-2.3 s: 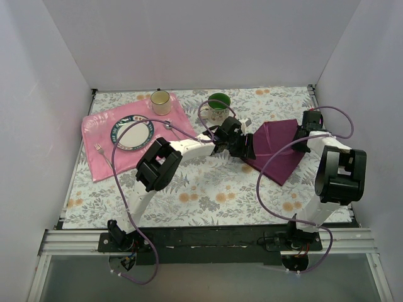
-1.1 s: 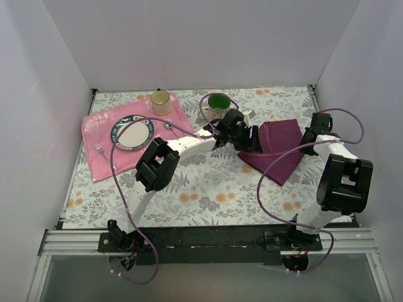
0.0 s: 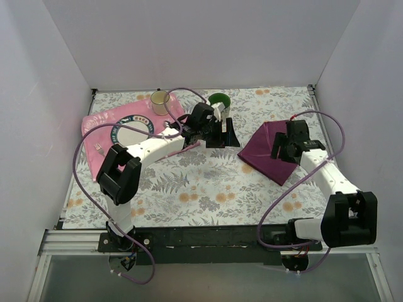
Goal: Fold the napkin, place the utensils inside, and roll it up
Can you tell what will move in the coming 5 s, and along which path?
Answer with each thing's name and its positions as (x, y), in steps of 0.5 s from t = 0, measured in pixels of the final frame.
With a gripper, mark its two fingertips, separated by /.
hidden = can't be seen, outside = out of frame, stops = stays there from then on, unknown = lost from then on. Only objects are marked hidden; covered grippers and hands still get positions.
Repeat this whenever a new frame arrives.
purple napkin: (276, 149) (276, 149) (276, 150) (276, 153) (272, 156) (271, 158) (271, 159) (272, 159) (273, 159) stops
robot's left gripper: (225, 147)/(240, 146) (223, 157)/(237, 154) (222, 153)/(235, 150) (218, 154)/(232, 151) (212, 149)/(226, 146) (223, 161)/(232, 157) (231, 161)/(238, 157) (237, 154)/(238, 154) (244, 149)/(246, 148) (237, 152)/(245, 150) (214, 133)/(229, 127)
robot's right gripper: (276, 156)/(293, 160) (287, 178)/(296, 184) (280, 178)/(285, 183) (272, 185)/(273, 186) (266, 171)/(277, 176) (258, 150)/(272, 152) (263, 147)/(277, 150) (262, 148)/(275, 150) (261, 149)/(274, 151) (249, 156)/(264, 154) (243, 168)/(254, 162)

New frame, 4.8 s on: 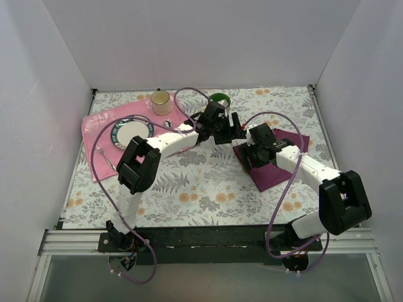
purple napkin: (275, 157) (276, 157) (276, 157) (276, 156) (260, 158) (247, 162) stops
robot's left gripper: (231, 141)/(245, 137) (201, 141)/(216, 134) (193, 149)/(208, 141) (194, 161)/(209, 152) (202, 166)/(215, 155) (207, 170)/(218, 159) (216, 167)/(220, 163) (216, 166)/(217, 165) (216, 168)/(217, 167) (216, 169)/(217, 168) (213, 169)/(217, 164)
robot's right gripper: (245, 167)/(260, 161) (243, 172)/(250, 167) (245, 170)/(252, 165) (247, 166)/(248, 165) (235, 165)/(235, 165) (222, 172)/(222, 172) (221, 173)/(221, 173) (219, 176)/(227, 172) (220, 181)/(229, 173) (221, 175)/(225, 172) (221, 172)/(221, 172)

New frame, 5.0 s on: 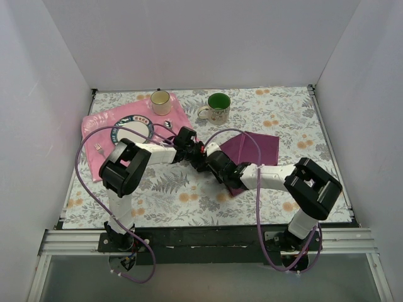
robot's left gripper: (213, 169)/(218, 163) (206, 167)/(218, 157) (209, 168)/(221, 158) (214, 168)/(215, 166) (214, 168)/(215, 168) (212, 170)/(213, 169) (209, 169)/(215, 164) (196, 156)/(207, 150) (203, 172)/(210, 170) (215, 167)/(216, 166) (219, 167)/(219, 166)
robot's right gripper: (221, 172)/(221, 172) (218, 172)/(218, 172) (218, 173)/(218, 173) (218, 173)/(218, 173) (216, 183)/(225, 176) (217, 178)/(221, 175) (220, 174)/(220, 174) stops

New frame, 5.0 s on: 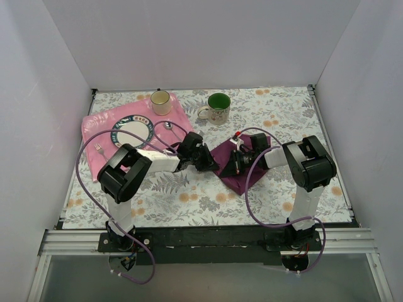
purple napkin: (240, 162) (240, 157) (236, 153) (236, 152) (234, 150) (234, 149) (235, 149) (234, 155) (234, 158) stops
robot's left gripper: (218, 167)/(219, 167) (221, 166)/(222, 165) (220, 166)/(221, 165) (221, 166)/(222, 165) (219, 163)/(222, 162) (220, 156)/(222, 155) (217, 161)/(222, 159) (206, 172)/(214, 166) (204, 174)/(210, 167) (206, 168)/(211, 163) (208, 166)/(209, 165)
robot's right gripper: (220, 176)/(220, 176) (223, 172)/(228, 171) (227, 171)/(237, 163) (233, 169)/(238, 166) (232, 167)/(234, 165) (230, 164)/(231, 163) (229, 163)/(230, 163) (225, 170)/(226, 170) stops

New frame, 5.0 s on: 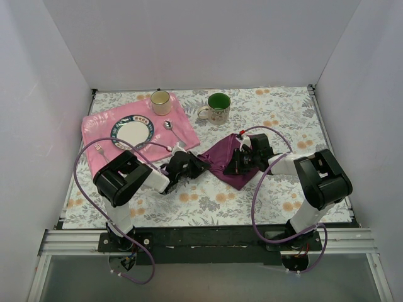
purple napkin: (233, 160) (240, 162) (244, 163) (244, 165) (242, 167) (239, 168) (234, 171) (233, 174) stops
robot's left gripper: (208, 166)/(209, 165) (213, 162)/(215, 161) (212, 166)/(213, 165) (211, 170)/(212, 169) (209, 173)/(210, 172) (205, 174)/(209, 171) (196, 171)/(211, 161) (197, 183)/(210, 173) (200, 186)/(211, 176) (202, 185)/(212, 175) (207, 181)/(212, 175)
robot's right gripper: (225, 173)/(225, 173) (224, 172)/(230, 171) (218, 171)/(227, 165) (216, 182)/(225, 174) (216, 180)/(223, 174) (218, 179)/(218, 179) (216, 182)/(216, 182) (217, 187)/(217, 187) stops

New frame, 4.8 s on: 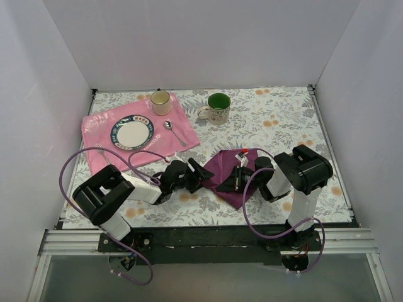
robot's left gripper: (206, 182)/(213, 174) (207, 180)/(209, 178) (211, 179)/(213, 178) (212, 182)/(214, 181) (210, 181)/(212, 179) (194, 182)/(208, 172) (198, 184)/(212, 174) (205, 182)/(210, 178) (207, 180)/(208, 179) stops
robot's right gripper: (217, 189)/(217, 189) (217, 188)/(217, 188) (218, 180)/(225, 176) (220, 192)/(229, 182) (219, 186)/(220, 185) (215, 184)/(215, 184) (213, 187)/(213, 187) (213, 188)/(213, 188) (210, 183)/(217, 179) (214, 190)/(225, 179) (221, 189)/(221, 189)

